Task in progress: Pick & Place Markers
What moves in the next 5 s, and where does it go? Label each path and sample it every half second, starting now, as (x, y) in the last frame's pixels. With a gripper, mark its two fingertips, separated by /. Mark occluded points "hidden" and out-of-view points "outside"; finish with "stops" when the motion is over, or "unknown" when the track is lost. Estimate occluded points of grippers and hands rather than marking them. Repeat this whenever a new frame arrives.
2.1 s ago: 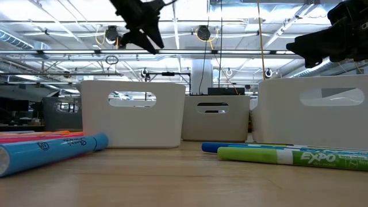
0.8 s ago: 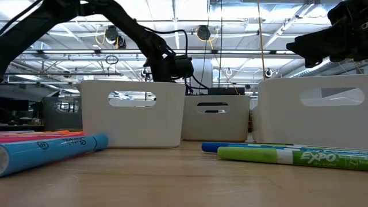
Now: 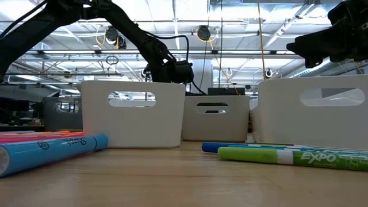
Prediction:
robot's left gripper: (164, 135)/(169, 135) (162, 116)/(163, 116) (131, 65)/(131, 65) (100, 64)/(101, 64) (90, 108)/(92, 109) (93, 105)/(101, 106) (167, 56)/(173, 52) (175, 104)/(181, 103) (169, 130)/(174, 131) (163, 131)/(166, 132) (161, 141)/(161, 141)

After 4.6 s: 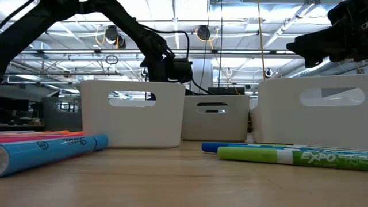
robot's left gripper: (163, 132)/(165, 132) (161, 141)/(162, 141) (164, 107)/(165, 107) (172, 109)/(176, 108) (167, 130)/(172, 131) (159, 133)/(159, 133) (139, 132)/(139, 132) (150, 115)/(151, 116) (151, 119)/(156, 119) (148, 137)/(150, 138) (146, 138)/(146, 138)

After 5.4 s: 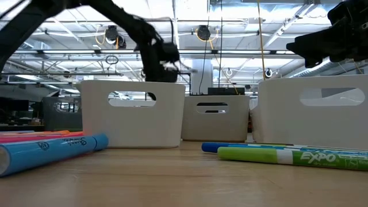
robot's left gripper: (159, 109)/(160, 109) (150, 61)/(151, 60) (108, 90)/(109, 90) (100, 97)/(108, 93) (118, 42)/(121, 32) (107, 11)/outside (112, 23)/(110, 5) (44, 66)/(54, 54) outside outside outside

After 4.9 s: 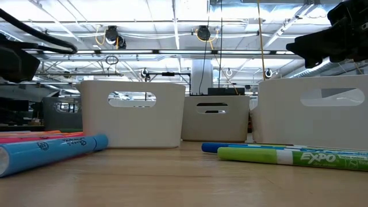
blue highlighter: (3, 138) (2, 138) (2, 121) (61, 54) (105, 54) hidden hidden hidden hidden hidden hidden
orange highlighter: (23, 138) (25, 138) (21, 138) (19, 138) (21, 138) (22, 138) (21, 138) (21, 138) (22, 138) (23, 138) (25, 130)
robot's left gripper: outside outside outside (53, 64)/(59, 59) (120, 62)/(126, 57) (123, 65)/(136, 52) (80, 75)/(98, 57) (26, 89)/(44, 79) outside/(17, 140) outside outside

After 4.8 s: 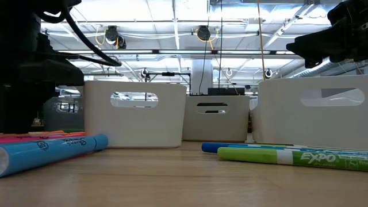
orange highlighter: (24, 138) (26, 119) (28, 100) (64, 64) (121, 70) hidden hidden hidden hidden hidden hidden
robot's left gripper: outside outside outside/(3, 114) (50, 56)/(55, 53) (118, 78)/(124, 76) (126, 90)/(141, 84) (63, 88)/(81, 84) outside/(13, 72) outside outside outside

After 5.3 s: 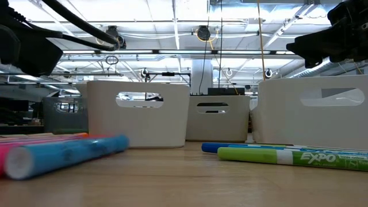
yellow highlighter: (13, 141) (26, 120) (73, 95) (120, 69) (140, 60) hidden hidden hidden hidden hidden hidden
purple highlighter: (26, 153) (89, 165) (100, 166) (112, 168) (125, 169) (136, 169) (128, 169) (130, 169) stops
pink highlighter: (47, 152) (148, 162) (152, 163) (156, 163) (168, 164) (177, 164) (168, 164) (169, 164) stops
blue highlighter: (65, 154) (197, 165) (208, 165) (219, 164) (229, 165) (224, 165) (227, 165) stops
light green Expo marker: (296, 158) (296, 158) (301, 158) (306, 158) stops
robot's left gripper: outside outside (30, 57)/(34, 53) (103, 73)/(107, 70) (127, 69)/(134, 64) (117, 67)/(123, 59) (42, 42)/(53, 29) outside (13, 134)/(47, 125) (10, 151)/(48, 148) outside

